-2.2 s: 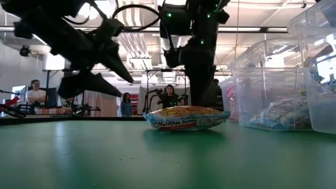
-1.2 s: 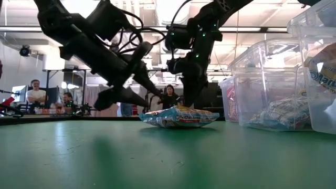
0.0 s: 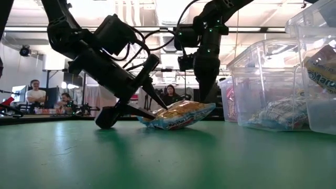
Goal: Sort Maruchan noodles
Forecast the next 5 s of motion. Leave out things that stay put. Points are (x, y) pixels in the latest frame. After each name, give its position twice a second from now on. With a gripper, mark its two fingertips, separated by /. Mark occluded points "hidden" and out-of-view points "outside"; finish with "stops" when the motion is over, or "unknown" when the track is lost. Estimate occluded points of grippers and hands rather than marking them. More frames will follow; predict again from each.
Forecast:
blue and yellow Maruchan ramen packet: (177, 115) (173, 112) (169, 110) (167, 108) (167, 108) (167, 109) (165, 110) (163, 108) (167, 98) (170, 88) (180, 76)
robot's left gripper: (152, 129)/(160, 120) (146, 129)/(154, 121) (138, 133)/(147, 126) (139, 133)/(147, 126) (139, 133)/(147, 126) (139, 133)/(147, 125) (139, 133)/(147, 126) (135, 112)/(143, 106) (114, 99)/(121, 94) (107, 103)/(115, 98) (103, 105)/(110, 101)
robot's right gripper: (201, 109)/(201, 110) (192, 93)/(193, 95) (171, 93)/(175, 97) (168, 93)/(175, 103) (165, 101)/(172, 112) (162, 106)/(170, 117) (161, 107)/(167, 116) (164, 109)/(167, 114) (167, 110)/(170, 114) (169, 107)/(169, 108) (178, 73)/(178, 73)

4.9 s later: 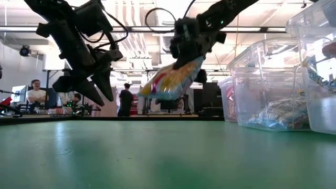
blue and yellow Maruchan ramen packet: (172, 80) (213, 57) (254, 34) (266, 48) (262, 71) (261, 81) stops
robot's left gripper: (103, 105)/(111, 101) (102, 106)/(110, 102) (102, 106)/(109, 102) (102, 105)/(109, 102) (96, 108)/(102, 106) (91, 111)/(97, 108) (92, 79)/(100, 71) outside outside outside outside
robot's right gripper: (174, 80)/(174, 81) (193, 21)/(193, 22) (244, 23)/(244, 24) (260, 50)/(260, 51) (256, 64)/(258, 67) (239, 54)/(243, 60) (198, 34)/(198, 41) (191, 30)/(189, 37) (185, 57)/(183, 63) (187, 45)/(185, 52) (186, 39)/(184, 46)

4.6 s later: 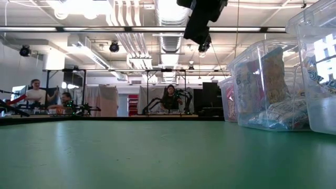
blue and yellow Maruchan ramen packet: hidden hidden (122, 118) (145, 117) (145, 117) (149, 117) (148, 115) (146, 114) stops
robot's left gripper: outside outside/(3, 123) (98, 117)/(106, 116) (140, 107)/(146, 104) (113, 108)/(118, 103) (130, 119)/(136, 112) (126, 130)/(133, 124) (122, 133)/(128, 128) stops
robot's right gripper: (187, 41)/(185, 48) (186, 39)/(184, 46) (179, 52)/(179, 55) (182, 66)/(184, 65) (172, 96)/(175, 99) (162, 109)/(165, 113) (160, 103)/(163, 109) (160, 103)/(165, 111) (155, 108)/(162, 118) (146, 113)/(154, 125) (141, 112)/(147, 125)

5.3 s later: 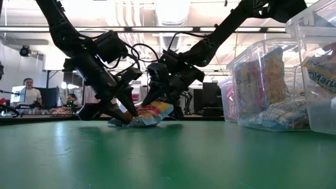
blue and yellow Maruchan ramen packet: (143, 114) (141, 113) (139, 112) (145, 91) (151, 70) (180, 55) (216, 36) (257, 32) (281, 58) (290, 72) (290, 72)
robot's left gripper: (124, 132)/(130, 128) (119, 111)/(125, 106) (90, 118)/(97, 114) (91, 121)/(97, 118) (90, 122)/(97, 119) (91, 122)/(97, 119) (92, 121)/(98, 119) (94, 120)/(101, 118) (99, 118)/(106, 115) (110, 108)/(117, 105) (127, 54)/(132, 49)
robot's right gripper: (141, 113)/(146, 123) (142, 115)/(146, 123) (141, 111)/(145, 119) (143, 100)/(145, 109) (151, 70)/(152, 79) (185, 53)/(186, 63) (212, 32)/(211, 42) (266, 25)/(262, 37) (291, 57)/(288, 65) (289, 41)/(282, 52) (254, 40)/(253, 47)

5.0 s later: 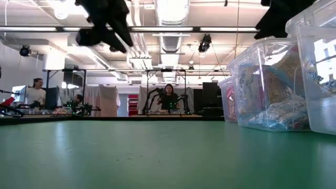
robot's left gripper: (127, 54)/(132, 49) (90, 39)/(95, 36) (82, 49)/(88, 47) (89, 55)/(95, 52) (89, 54)/(95, 52) (90, 54)/(94, 52) (85, 53)/(86, 51) (82, 60)/(82, 56) (86, 59)/(87, 54) (88, 55)/(89, 51) (89, 57)/(89, 52)
robot's right gripper: (254, 40)/(253, 47) (255, 60)/(256, 67) (249, 42)/(249, 49) (247, 44)/(246, 53) (248, 49)/(248, 58) (247, 67)/(248, 75) (247, 69)/(248, 76) stops

